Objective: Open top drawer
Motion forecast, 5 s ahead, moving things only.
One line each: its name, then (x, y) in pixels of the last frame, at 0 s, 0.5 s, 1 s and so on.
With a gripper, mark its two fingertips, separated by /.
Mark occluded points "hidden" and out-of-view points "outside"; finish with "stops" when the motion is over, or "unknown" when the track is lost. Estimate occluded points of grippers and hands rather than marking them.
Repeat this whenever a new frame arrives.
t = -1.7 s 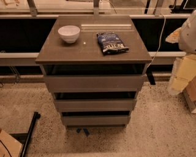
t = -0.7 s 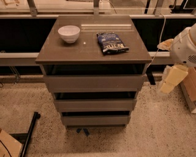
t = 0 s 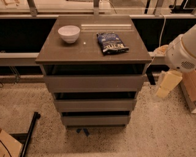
robot gripper: (154, 52)/(156, 98) (143, 59)/(144, 101) (137, 62)/(137, 101) (134, 63)/(133, 100) (130, 63)/(128, 99) (123, 64)/(123, 98) (122, 66)/(121, 98) (122, 68)/(120, 98) (122, 70)/(121, 97) (122, 72)/(121, 92) (122, 74)/(120, 88)

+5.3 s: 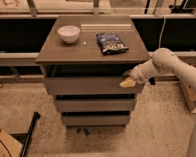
grey cabinet drawer: (94, 79) (94, 81) (94, 81) (94, 81) (94, 81) (95, 82) (95, 82) (95, 83) (95, 85) (95, 86) (94, 88)
robot gripper: (122, 75)/(120, 85) (122, 77)/(121, 84) (122, 76)/(121, 84) (121, 77)/(120, 85) (120, 78)/(119, 89) (123, 76)/(121, 98) (125, 75)/(122, 102) (123, 78)/(120, 98) (121, 85)/(120, 94) (124, 82)/(122, 102) (124, 85)/(124, 109)

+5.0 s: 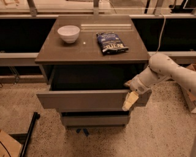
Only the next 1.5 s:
grey cabinet drawer: (94, 88) (95, 90) (95, 92) (95, 95)
robot gripper: (124, 85)/(124, 109) (123, 91)/(122, 108) (124, 96)/(124, 110) (126, 99)/(127, 115)

